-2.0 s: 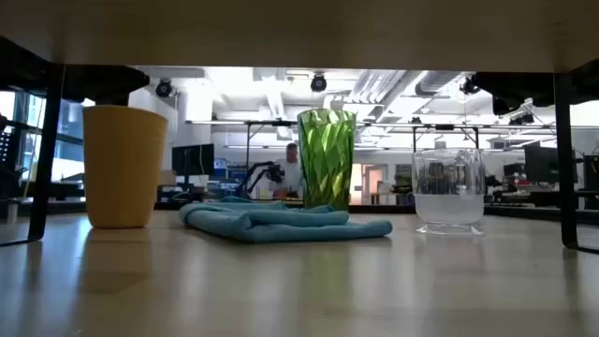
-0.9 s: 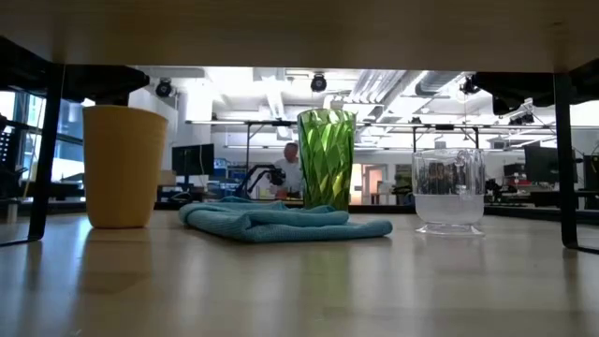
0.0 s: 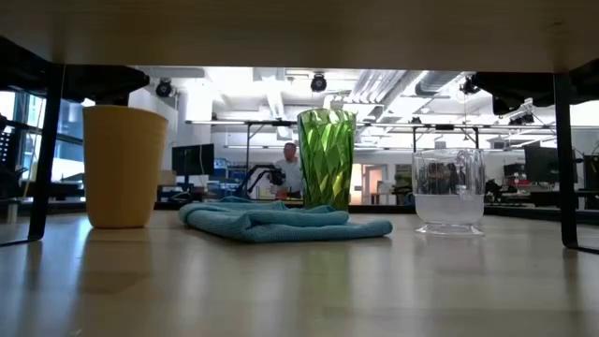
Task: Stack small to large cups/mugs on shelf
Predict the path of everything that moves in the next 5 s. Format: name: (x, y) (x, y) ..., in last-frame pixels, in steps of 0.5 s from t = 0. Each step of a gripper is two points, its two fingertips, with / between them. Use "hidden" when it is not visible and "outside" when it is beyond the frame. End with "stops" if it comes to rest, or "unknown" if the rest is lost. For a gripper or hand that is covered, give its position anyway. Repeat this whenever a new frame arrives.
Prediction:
right gripper: (495, 114)/(503, 114) (495, 114)/(503, 114) (495, 116)/(503, 116) (496, 118)/(504, 118) (496, 119)/(504, 119) (495, 112)/(502, 112) (494, 99)/(502, 100) outside outside outside outside

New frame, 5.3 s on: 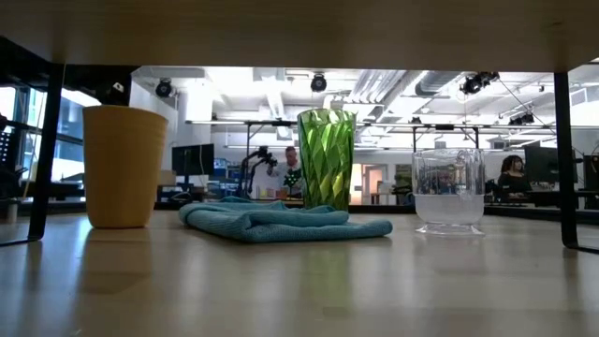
green faceted glass: (327, 161) (327, 161) (327, 161) (327, 161) (327, 161) (327, 161) (328, 159) (331, 156) (333, 152) (344, 107) (369, 55)
right gripper: outside (348, 84)/(356, 92) (346, 96)/(355, 105) (343, 107)/(354, 116) (339, 109)/(350, 117) (335, 113)/(346, 121) (335, 116)/(344, 123) (337, 116)/(344, 121) (338, 116)/(344, 120) outside outside

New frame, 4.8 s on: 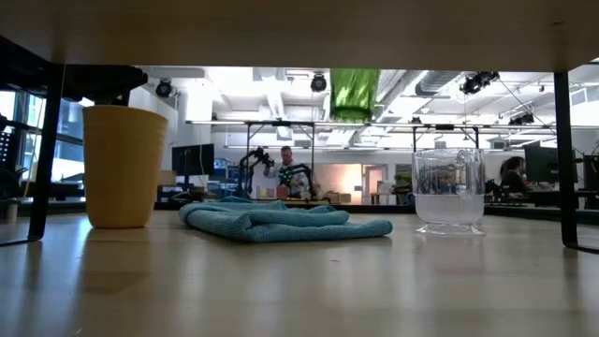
green faceted glass: (354, 64) (393, 42) hidden hidden hidden hidden hidden hidden hidden hidden hidden

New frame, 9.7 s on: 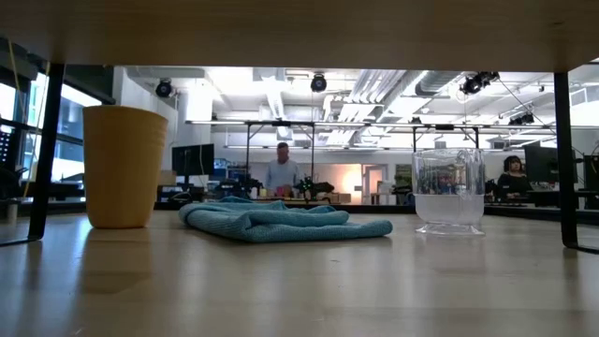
left gripper: outside (119, 95)/(125, 93) (120, 100)/(127, 99) (121, 101)/(127, 100) (125, 101)/(133, 99) (135, 112)/(147, 110) (135, 114)/(148, 113) (132, 118)/(146, 117) (129, 119)/(144, 118) (130, 115)/(144, 114) (132, 112)/(144, 111)

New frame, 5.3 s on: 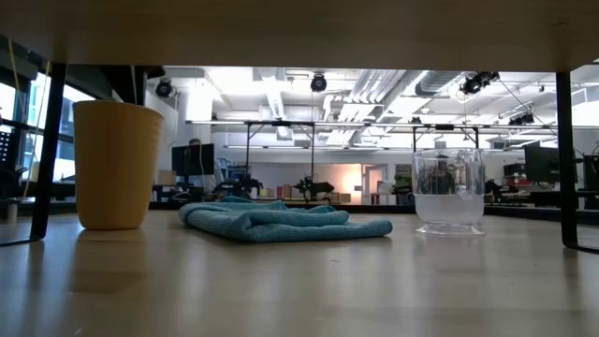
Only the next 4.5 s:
yellow cup: (115, 163) (115, 163) (115, 163) (115, 163) (116, 163) (153, 109) hidden hidden hidden hidden
left gripper: (131, 112)/(143, 112) (130, 116)/(143, 116) (129, 120)/(143, 119) (129, 122)/(142, 122) (131, 124)/(139, 124) outside outside outside outside outside

